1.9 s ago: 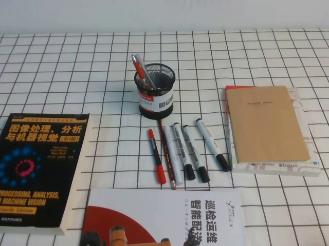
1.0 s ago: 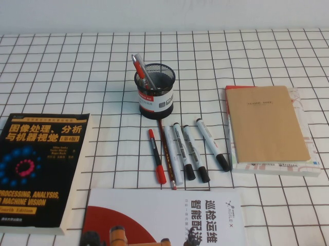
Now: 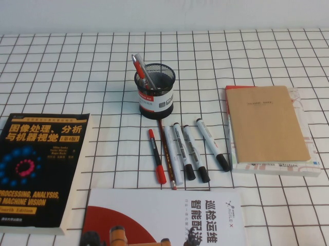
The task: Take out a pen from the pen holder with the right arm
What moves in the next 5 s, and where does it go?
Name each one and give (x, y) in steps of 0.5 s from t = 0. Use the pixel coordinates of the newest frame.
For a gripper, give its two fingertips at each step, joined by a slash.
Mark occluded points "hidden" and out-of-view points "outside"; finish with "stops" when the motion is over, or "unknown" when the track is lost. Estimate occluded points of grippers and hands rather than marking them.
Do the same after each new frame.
black mesh pen holder: (155, 91) (155, 91) (155, 91) (155, 91) (155, 91) (155, 91) (155, 91) (155, 91) (156, 89) (157, 85) (154, 80)
black robot gripper: outside outside outside outside outside (130, 91)/(155, 77) (129, 81)/(152, 70) (132, 75)/(147, 68) (136, 73)/(145, 69) (139, 71)/(145, 68) (138, 67)/(142, 65)

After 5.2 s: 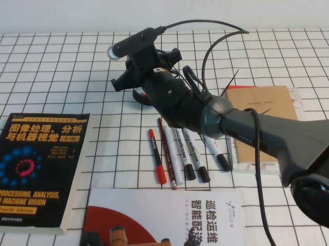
black mesh pen holder: (152, 78) (154, 85) (151, 87) (151, 87) (151, 87) (150, 86) (149, 83) (148, 82) (148, 83) stops
black robot gripper: (137, 65)/(141, 63) (136, 72)/(140, 70) (133, 76)/(138, 73) (132, 77)/(139, 73) (129, 75)/(142, 68) (129, 72)/(142, 65) (131, 70)/(139, 66) (131, 71)/(138, 67) (128, 74)/(137, 68) (125, 78)/(137, 70) (124, 77)/(135, 70)

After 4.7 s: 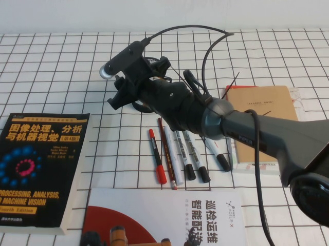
red gel pen: hidden hidden hidden hidden hidden hidden (116, 44) (164, 97) (198, 128) (205, 150) (203, 151)
black robot gripper: (123, 79)/(137, 70) (125, 76)/(134, 69) (126, 72)/(131, 69) (127, 67)/(131, 64) (127, 62)/(131, 59) (120, 50)/(125, 47) (108, 32)/(115, 30) (151, 77)/(158, 74) (188, 108)/(195, 106) (195, 132)/(202, 130) (193, 133)/(200, 131)

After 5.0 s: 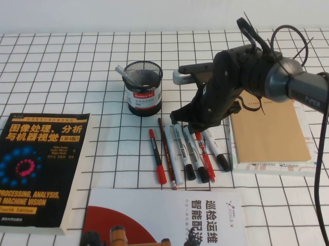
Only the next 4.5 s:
black robot gripper: (193, 133)/(200, 131) (188, 136)/(204, 133) (195, 106)/(212, 104) (303, 163)/(320, 165) outside outside outside outside outside outside

